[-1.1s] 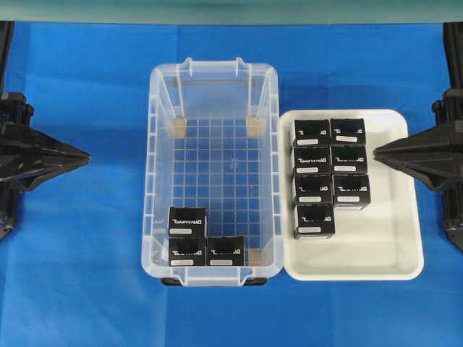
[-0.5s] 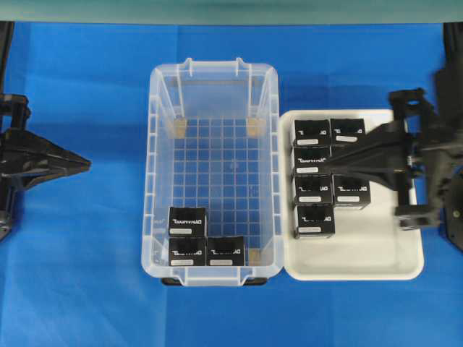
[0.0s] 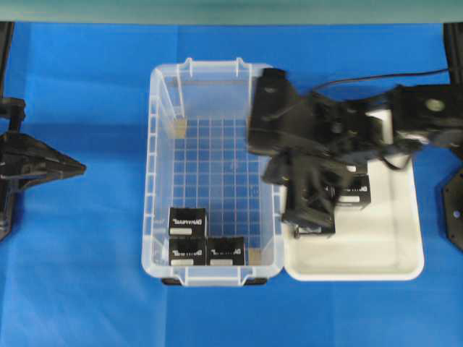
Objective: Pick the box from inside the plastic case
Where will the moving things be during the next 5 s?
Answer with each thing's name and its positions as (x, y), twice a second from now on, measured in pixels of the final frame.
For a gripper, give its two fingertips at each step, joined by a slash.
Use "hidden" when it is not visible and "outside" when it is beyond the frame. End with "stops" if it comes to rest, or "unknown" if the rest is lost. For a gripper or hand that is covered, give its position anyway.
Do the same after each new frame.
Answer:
black Dynamixel box: (187, 222) (187, 222) (187, 222) (187, 222) (187, 222) (187, 221) (188, 211) (188, 207) (188, 191) (203, 154) (266, 154)
robot's left gripper: (73, 158)/(73, 158) (72, 155)/(72, 155) (73, 148)/(73, 148) (72, 146)/(72, 146) (71, 147)/(71, 147) (67, 147)/(67, 147) (67, 147)/(67, 147) (66, 147)/(66, 147) stops
robot's right gripper: (266, 182)/(266, 182) (230, 183)/(230, 179) (202, 215)/(203, 169) (195, 232)/(197, 187) (188, 242)/(189, 198) (185, 245)/(186, 201) (186, 235)/(188, 193) (188, 237)/(190, 195) (185, 222)/(187, 194) (187, 175)/(189, 144) (274, 171)/(267, 134)

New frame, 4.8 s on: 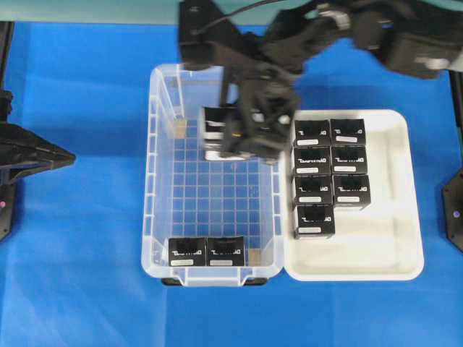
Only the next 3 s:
black Dynamixel box: (226, 134) (326, 184) (363, 227) (356, 232) (353, 229) (351, 236) (354, 236)
robot's right gripper: (219, 157)/(218, 122) (343, 211)/(335, 175) (373, 259)/(366, 226) (352, 251)/(348, 220) (353, 249)/(351, 219) (343, 251)/(340, 207) (344, 227)/(339, 178)

